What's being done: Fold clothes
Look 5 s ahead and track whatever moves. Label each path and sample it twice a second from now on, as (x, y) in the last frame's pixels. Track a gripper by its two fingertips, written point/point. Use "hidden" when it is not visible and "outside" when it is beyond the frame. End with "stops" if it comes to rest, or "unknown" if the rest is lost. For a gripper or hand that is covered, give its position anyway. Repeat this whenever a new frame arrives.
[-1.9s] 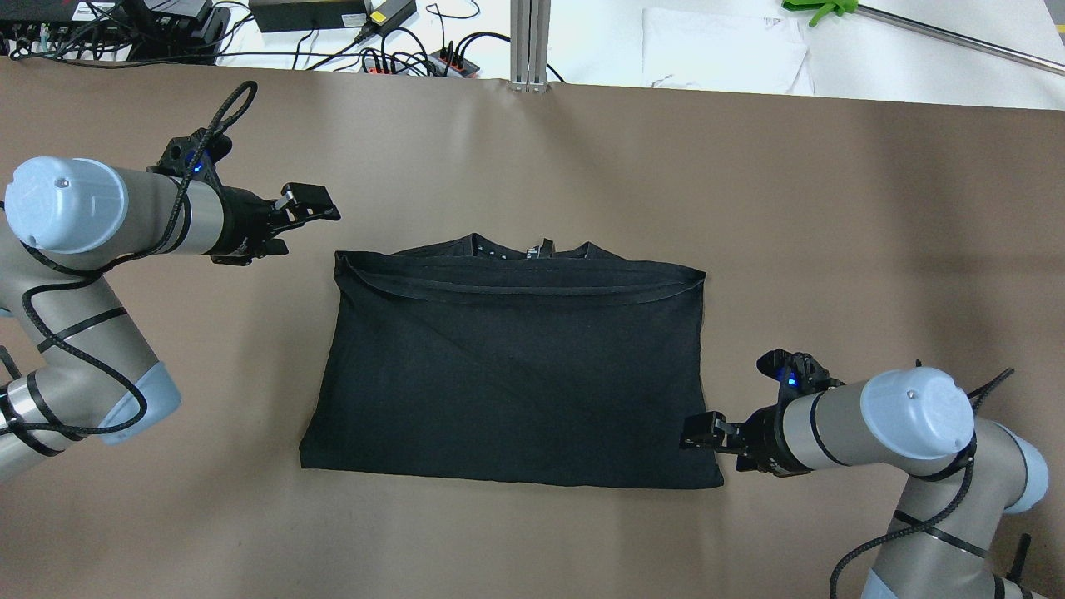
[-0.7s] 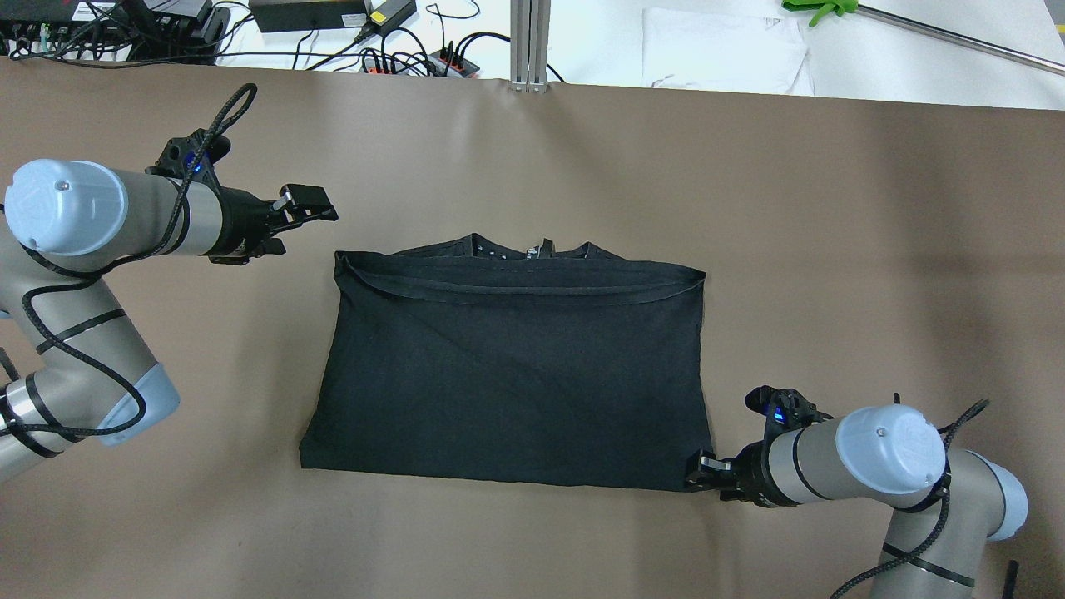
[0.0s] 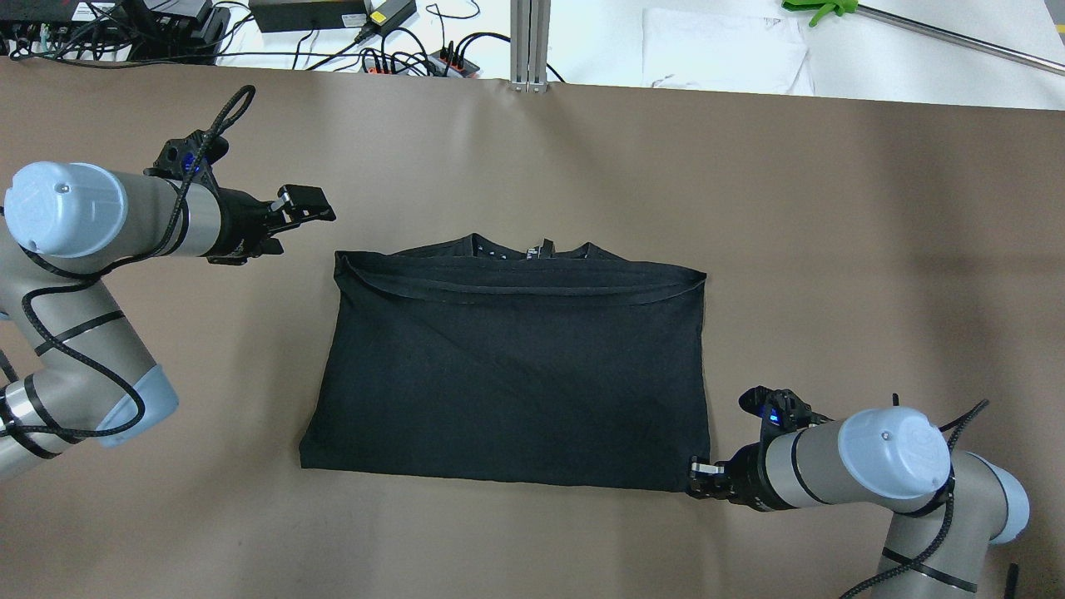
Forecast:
black t-shirt: (514, 366) (509, 385) (499, 406) (488, 426) stops
robot's left gripper: (284, 245)/(332, 214) (282, 243)/(331, 215) (280, 243)/(329, 216) (284, 252)/(333, 224) (274, 319)/(325, 296) (251, 375)/(302, 357) (260, 384)/(311, 368) (260, 394)/(310, 378) (272, 401)/(311, 389) (300, 396)/(303, 395) (310, 389)/(312, 388)
robot's right gripper: (674, 508)/(676, 508) (601, 588)/(603, 588) outside (572, 563)/(619, 586) (604, 472)/(658, 501) (615, 446)/(667, 475) stops

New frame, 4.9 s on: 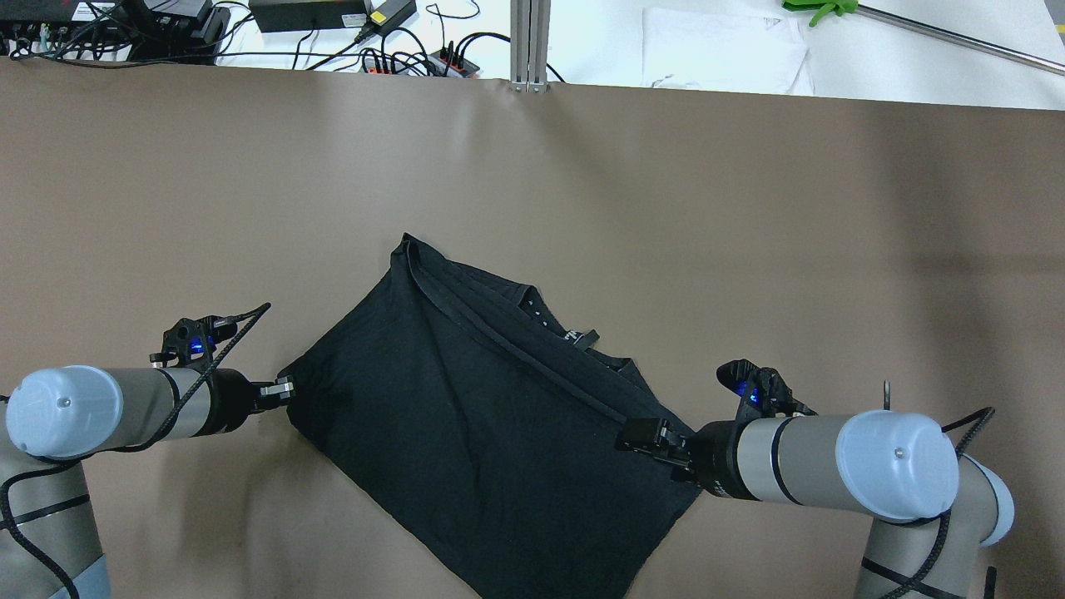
black t-shirt: (491, 428) (502, 410) (514, 392) (520, 370) (519, 342) stops
robot's left gripper: (308, 394)/(309, 393) (331, 350)/(333, 349) (376, 274)/(378, 274) (431, 211)/(433, 211) (447, 172)/(449, 172) (426, 156)/(450, 151) (386, 135)/(437, 121) (304, 165)/(355, 157) (263, 165)/(314, 156) stops
robot's right gripper: (621, 442)/(673, 471) (624, 442)/(675, 471) (629, 438)/(681, 468) (628, 438)/(680, 465) (622, 432)/(675, 454) (601, 414)/(656, 431) (542, 360)/(605, 370) (522, 271)/(582, 274) (552, 219)/(606, 219) (571, 216)/(623, 214) (567, 209)/(617, 207)

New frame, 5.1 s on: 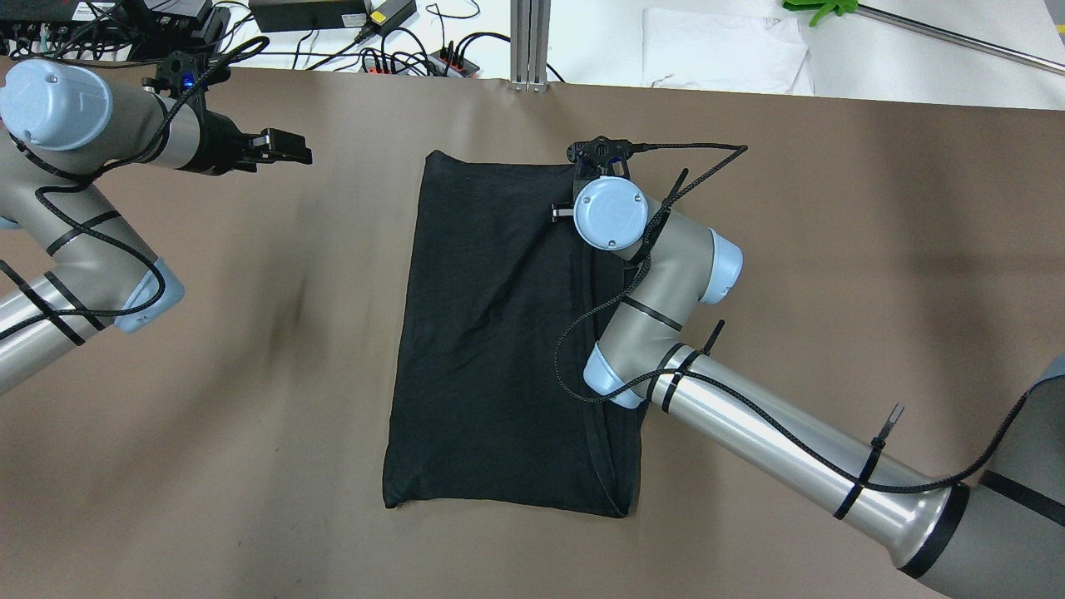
robot's left gripper: (259, 165)/(310, 158) (260, 166)/(311, 158) (269, 160)/(321, 152) (278, 154)/(329, 147) (281, 152)/(333, 144) (283, 152)/(334, 144) (284, 152)/(335, 143) (287, 155)/(339, 147) (304, 157)/(356, 149) stops
robot's right gripper: (565, 208)/(616, 206) (574, 205)/(625, 203) (627, 187)/(677, 180) (644, 185)/(696, 176) (574, 203)/(627, 201) (567, 213)/(620, 210) (564, 235)/(615, 231) (581, 242)/(632, 236) (626, 253)/(676, 245) (637, 248)/(690, 240) (593, 263)/(649, 261)

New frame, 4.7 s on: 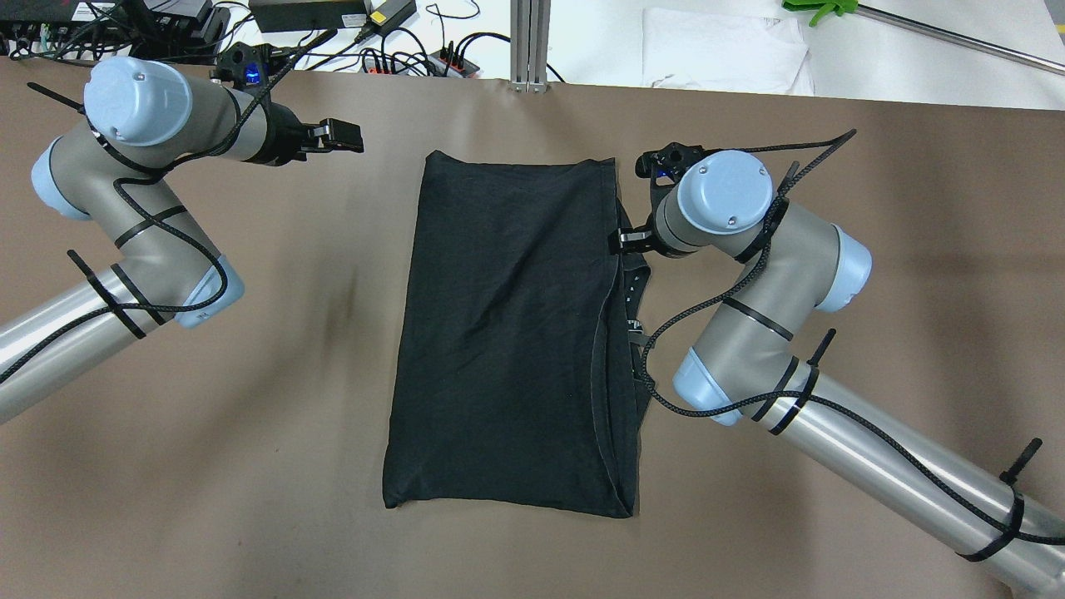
black t-shirt: (516, 336) (516, 336) (516, 336) (533, 344) (548, 348) stops
robot's right gripper: (625, 250)/(681, 244) (549, 270)/(604, 272) (525, 291)/(577, 294) (591, 330)/(641, 333) (601, 326)/(652, 332) (595, 348)/(645, 370) (572, 418)/(622, 439) (604, 437)/(653, 457) (595, 436)/(645, 457) (600, 455)/(648, 482) (605, 484)/(654, 509)

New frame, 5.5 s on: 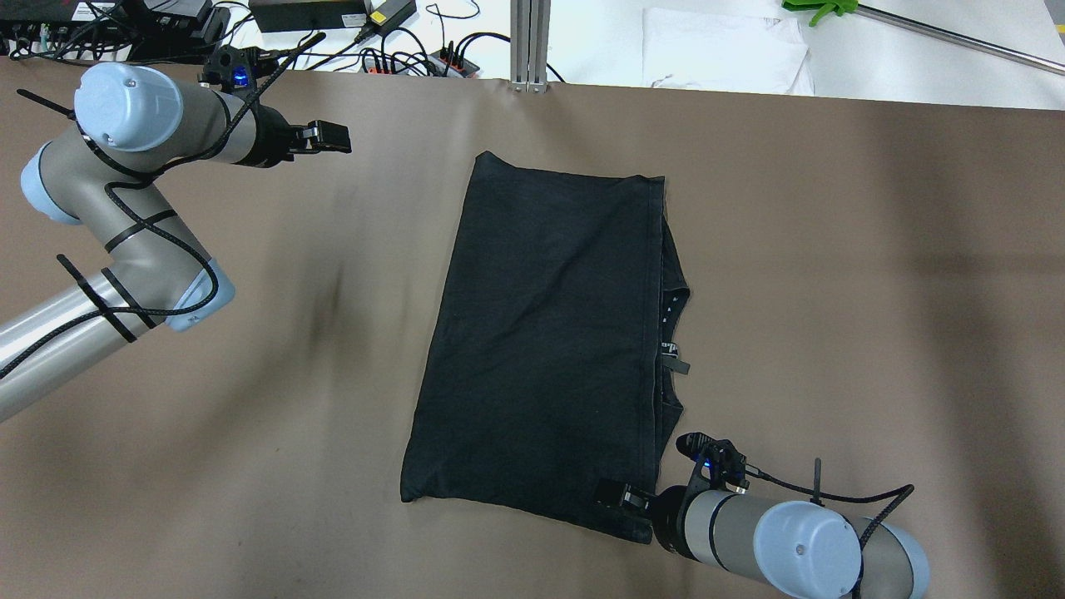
robot's left gripper: (296, 154)/(348, 146) (295, 154)/(347, 146) (297, 154)/(350, 147) (300, 155)/(352, 147) (306, 215)/(355, 199) (334, 351)/(382, 328) (377, 433)/(423, 415) (376, 444)/(421, 426) (372, 460)/(417, 443) (391, 461)/(424, 450) (419, 463)/(420, 462)
robot's right gripper: (591, 495)/(641, 518) (545, 479)/(577, 496) (555, 475)/(557, 476) (553, 472)/(555, 473) (541, 472)/(543, 474) stops

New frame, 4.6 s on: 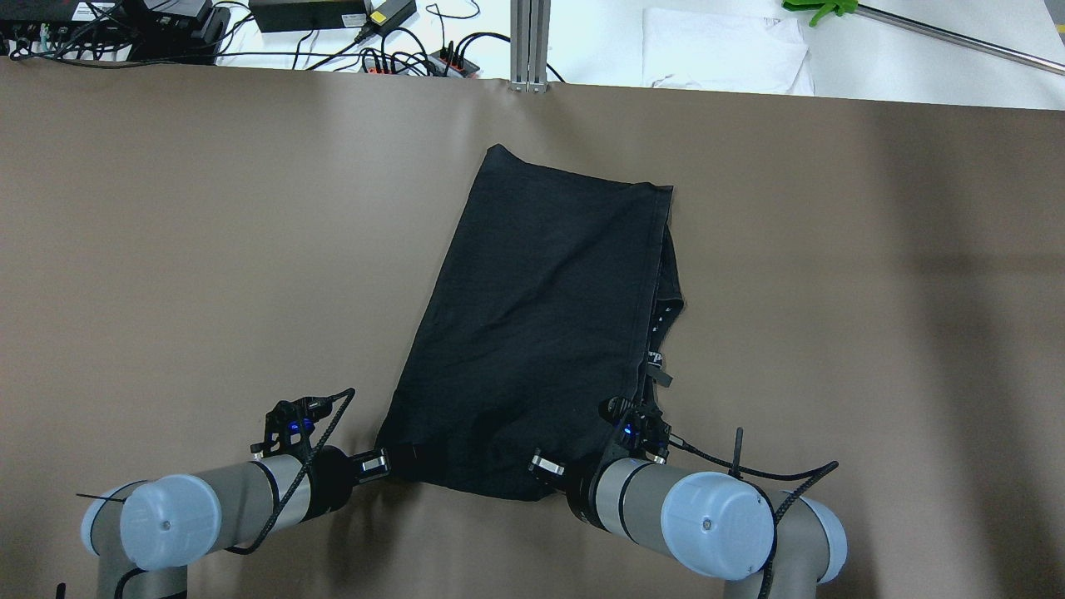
black t-shirt: (541, 336) (545, 355) (549, 374) (548, 397) (547, 394) (546, 351) (546, 350) (547, 335) (548, 326) (551, 321) (553, 316)
robot's left gripper: (398, 460)/(424, 451) (418, 463)/(420, 462) (385, 475)/(387, 475) (379, 493)/(381, 492) (410, 436)/(412, 435) (425, 331)/(427, 330) (464, 259)/(466, 257) (461, 242)/(463, 240) (471, 235)/(473, 234) (467, 220)/(468, 218) (475, 204)/(477, 202)
robot's right gripper: (539, 470)/(542, 471) (536, 474)/(538, 475) (573, 552)/(576, 553) (578, 536)/(580, 537) (578, 426)/(581, 427) (578, 381)/(580, 383) (600, 355)/(603, 357) (596, 307)/(598, 309) (597, 283)/(599, 284) (611, 286)/(613, 288) (628, 299)/(630, 300)

